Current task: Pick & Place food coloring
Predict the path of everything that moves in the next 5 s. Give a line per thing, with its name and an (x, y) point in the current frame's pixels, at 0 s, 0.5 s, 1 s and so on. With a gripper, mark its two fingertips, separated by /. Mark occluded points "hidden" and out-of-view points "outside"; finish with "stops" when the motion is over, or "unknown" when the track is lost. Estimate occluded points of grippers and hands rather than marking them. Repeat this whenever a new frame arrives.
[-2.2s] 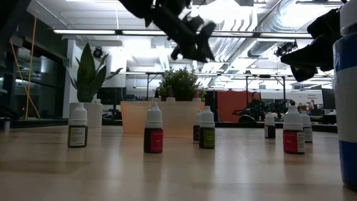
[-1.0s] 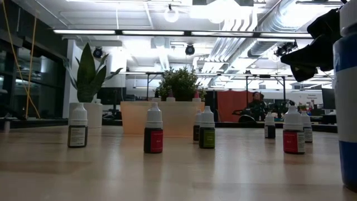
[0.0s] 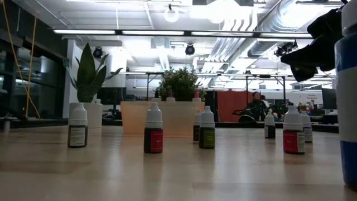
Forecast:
robot's left gripper: outside outside (293, 1)/outside (297, 3)/outside outside outside outside outside outside outside outside

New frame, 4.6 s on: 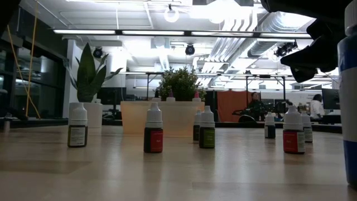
large blue food coloring bottle: (353, 92) (353, 92) (353, 92) (352, 92) (347, 83) (329, 59) (273, 35) (217, 10) (192, 12) (181, 40) (180, 66)
robot's left gripper: outside outside outside outside outside outside outside outside outside (184, 23)/(187, 20) (180, 57)/(184, 55)

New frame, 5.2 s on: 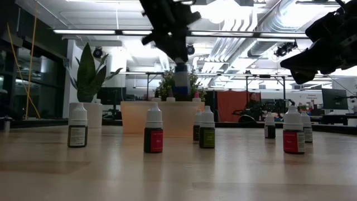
large blue food coloring bottle: (181, 74) (185, 93) (185, 100) (184, 104) (183, 110) stops
robot's left gripper: (182, 64)/(187, 63) (184, 84)/(189, 84) (186, 88)/(190, 88) (184, 91)/(189, 91) (185, 98)/(189, 98) (183, 100)/(188, 101) (182, 100)/(189, 101) (181, 98)/(191, 100) (184, 88)/(195, 90) (181, 47)/(192, 45) (157, 11)/(158, 4)

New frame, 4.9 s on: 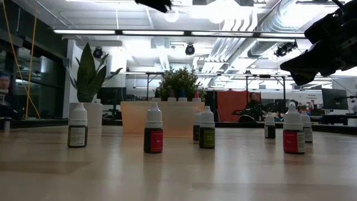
robot's left gripper: (168, 13)/(172, 7) (109, 24)/(96, 12) (25, 68)/outside outside outside outside outside outside outside outside outside

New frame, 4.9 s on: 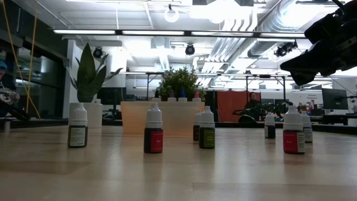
small dark red dropper bottle: hidden hidden hidden hidden hidden hidden (104, 2) (139, 4) (176, 43) (181, 72) (185, 87)
robot's left gripper: outside outside outside outside outside outside outside outside (188, 45)/(187, 45) (178, 64)/(179, 64) (187, 88)/(188, 88)

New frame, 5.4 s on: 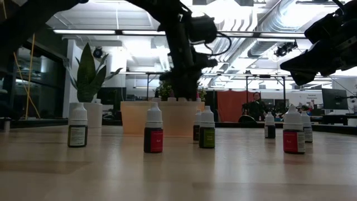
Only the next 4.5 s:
robot's left gripper: (191, 102)/(193, 102) (189, 112)/(191, 112) (189, 112)/(191, 112) (183, 118)/(185, 118) (186, 120)/(190, 120) (185, 119)/(192, 119) (188, 112)/(197, 111) (191, 90)/(200, 87) (192, 54)/(198, 46) (211, 27)/(211, 17)

